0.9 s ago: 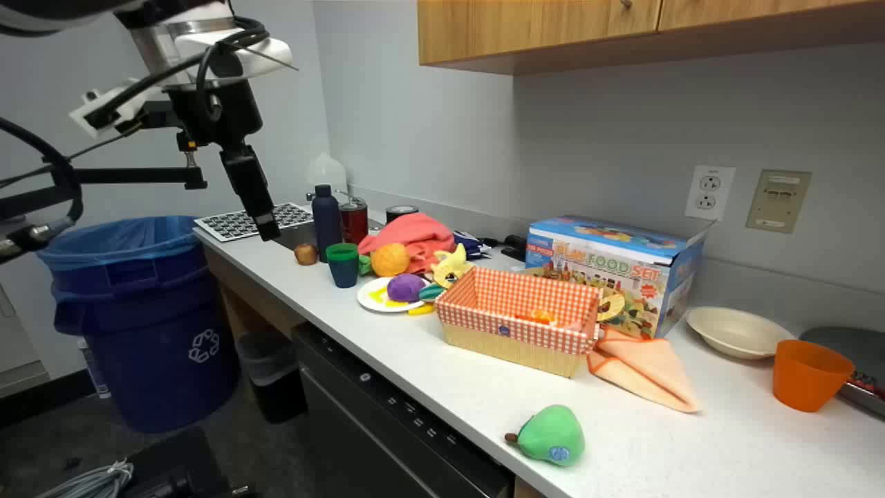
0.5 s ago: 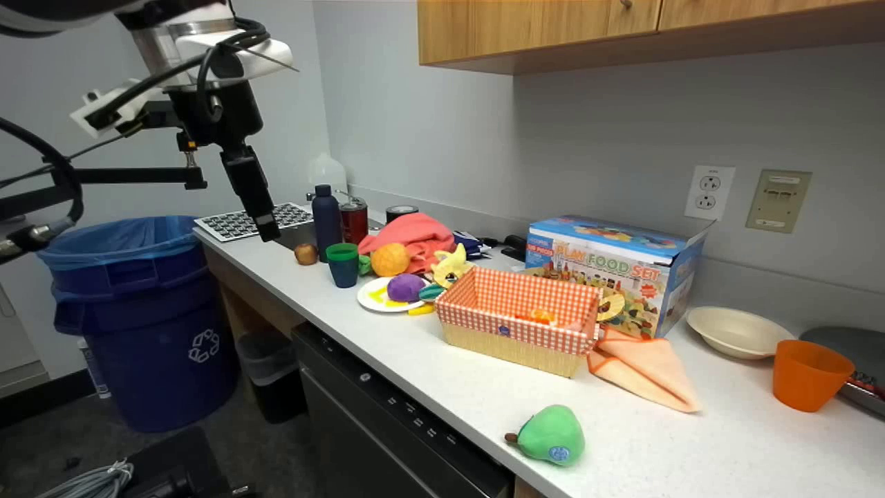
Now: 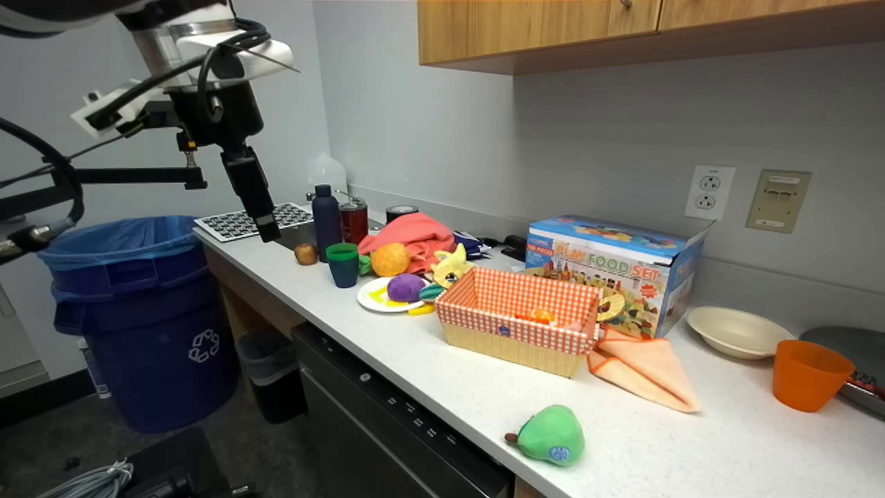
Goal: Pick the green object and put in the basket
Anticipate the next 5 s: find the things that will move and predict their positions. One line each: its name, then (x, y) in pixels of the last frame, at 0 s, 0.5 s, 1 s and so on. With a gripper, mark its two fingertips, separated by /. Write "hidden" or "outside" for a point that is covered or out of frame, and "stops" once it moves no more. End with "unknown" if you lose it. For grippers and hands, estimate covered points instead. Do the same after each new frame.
green plush pear: (549, 436) (549, 436) (549, 436) (549, 436) (549, 436) (549, 436) (549, 436) (549, 436) (555, 425) (556, 371) (525, 290)
gripper: (273, 237)/(262, 211) (315, 261)/(305, 236) (399, 242)/(379, 229) (412, 236)/(391, 225) (468, 264)/(447, 247) (555, 370)/(529, 328) (559, 432)/(538, 377) (545, 455)/(527, 401) (558, 465)/(542, 424) (574, 398)/(567, 386) (526, 286)/(521, 281)

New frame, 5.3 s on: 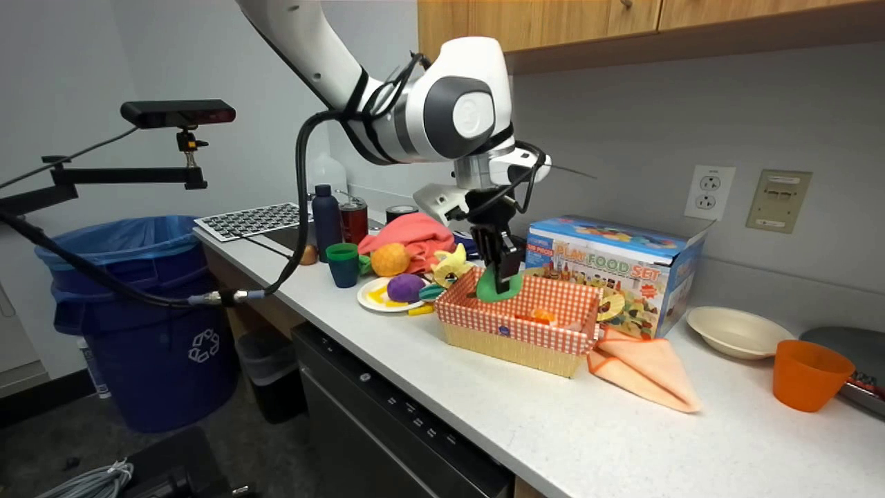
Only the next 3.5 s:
green plush pear: (498, 282) (499, 314) (489, 310) stops
gripper: (503, 292)/(498, 287) (501, 324)/(496, 319) (494, 317)/(489, 311) (490, 311)/(475, 292) (500, 281)/(475, 260) (496, 240)/(469, 224) (493, 232)/(466, 216) (493, 232)/(466, 216)

